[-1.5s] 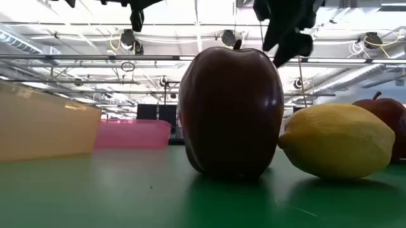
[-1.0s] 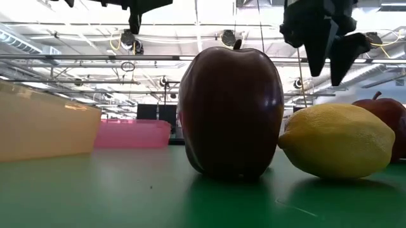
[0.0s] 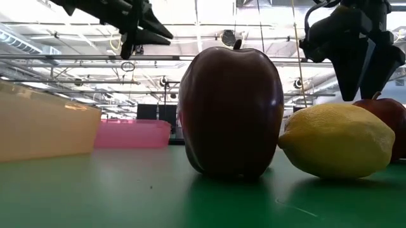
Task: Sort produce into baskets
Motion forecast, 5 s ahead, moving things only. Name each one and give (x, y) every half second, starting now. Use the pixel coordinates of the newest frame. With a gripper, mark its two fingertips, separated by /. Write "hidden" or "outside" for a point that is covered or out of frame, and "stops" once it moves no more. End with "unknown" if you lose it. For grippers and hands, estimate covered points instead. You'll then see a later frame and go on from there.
red apple with stem: (379, 130) (379, 130) (379, 129) (382, 130) (385, 130) (385, 130) (385, 130) (379, 125) (349, 101) (315, 87) (298, 98)
robot's left gripper: (171, 44)/(174, 37) (176, 58)/(183, 40) (176, 58)/(183, 40) (176, 58)/(183, 40) (176, 59)/(183, 40) (175, 60)/(183, 42) (175, 60)/(183, 43) (175, 60)/(183, 43) (175, 60)/(183, 43) (175, 60)/(183, 43) (172, 65)/(181, 47)
robot's right gripper: (349, 101)/(367, 107) (352, 111)/(367, 114) (353, 112)/(370, 115) (343, 100)/(363, 106) (349, 90)/(372, 99) (369, 89)/(392, 95) (377, 91)/(387, 93) (382, 93)/(386, 94) (371, 88)/(371, 88) (312, 65)/(312, 66) (300, 83)/(300, 83)

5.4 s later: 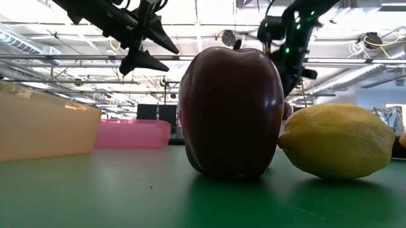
round red fruit: hidden hidden hidden hidden hidden hidden hidden hidden (297, 89) (318, 110) hidden
robot's right gripper: (280, 102)/(280, 102) (276, 110)/(279, 110) (249, 87)/(257, 91) (213, 87)/(223, 94) (205, 107)/(216, 110) (202, 129)/(211, 128) (205, 130)/(213, 129) (238, 95)/(245, 97) (287, 91)/(301, 89) (309, 116)/(324, 111) (313, 120)/(330, 115)

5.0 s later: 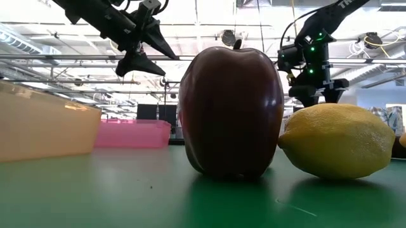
robot's left gripper: (165, 74)/(175, 58) (165, 74)/(175, 58) (166, 73)/(174, 58) (166, 74)/(174, 60) (164, 76)/(172, 63) stops
robot's right gripper: (313, 120)/(330, 115) (304, 114)/(321, 111) (262, 81)/(279, 90) (239, 38)/(236, 57) (229, 75)/(217, 84) (214, 105)/(202, 108) (213, 132)/(202, 129) (213, 131)/(205, 129) (231, 82)/(227, 87) (292, 92)/(299, 93) (324, 120)/(337, 117)

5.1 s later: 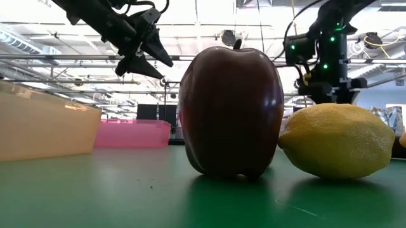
robot's left gripper: (163, 77)/(172, 65) (163, 77)/(172, 65) (163, 77)/(172, 65) (163, 77)/(172, 65) (162, 78)/(172, 67) (162, 78)/(172, 68) (169, 84)/(179, 72) (173, 89)/(183, 77) stops
robot's right gripper: (328, 124)/(342, 120) (330, 127)/(348, 121) (318, 119)/(337, 115) (274, 72)/(292, 84) (317, 54)/(352, 72) outside outside outside outside outside outside

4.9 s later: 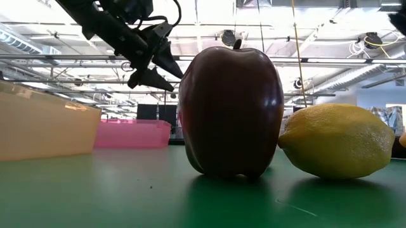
round red fruit: hidden (339, 61) (327, 93) (320, 111) hidden hidden hidden hidden hidden hidden hidden
robot's left gripper: (173, 89)/(183, 77) (173, 89)/(183, 77) (173, 89)/(184, 75) (174, 88)/(185, 72) (174, 88)/(185, 72) (173, 88)/(183, 73) (168, 93)/(176, 81) (165, 96)/(170, 83) stops
robot's right gripper: outside (324, 61)/(344, 67) (306, 98)/(320, 98) (309, 121)/(322, 119) (293, 107)/(307, 107) (259, 45)/(264, 72) (265, 10)/(238, 57) outside/(195, 41) (267, 37)/(207, 70) (264, 68)/(206, 93) (245, 67)/(193, 93)

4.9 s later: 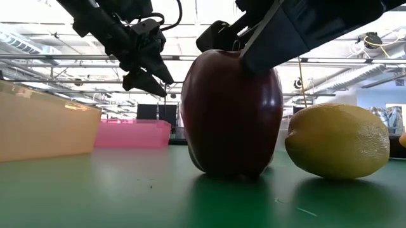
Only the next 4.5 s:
dark red apple: (232, 113) (231, 115) (254, 106) (272, 108) (290, 109) (291, 119) (287, 125) stops
robot's left gripper: (165, 95)/(172, 83) (165, 95)/(172, 83) (165, 95)/(172, 82) (164, 96)/(174, 84) (163, 97)/(175, 85) (162, 97)/(175, 86) (162, 97)/(175, 86) (162, 97)/(174, 86) (167, 93)/(178, 83) (169, 91)/(181, 79)
robot's right gripper: (244, 67)/(193, 93) (234, 78)/(197, 97) (259, 78)/(225, 89) (264, 57)/(250, 63) (285, 100)/(288, 101) (283, 111)/(289, 111) (282, 104)/(291, 106) (286, 79)/(298, 93) (347, 109)/(361, 109) (358, 142)/(374, 141)

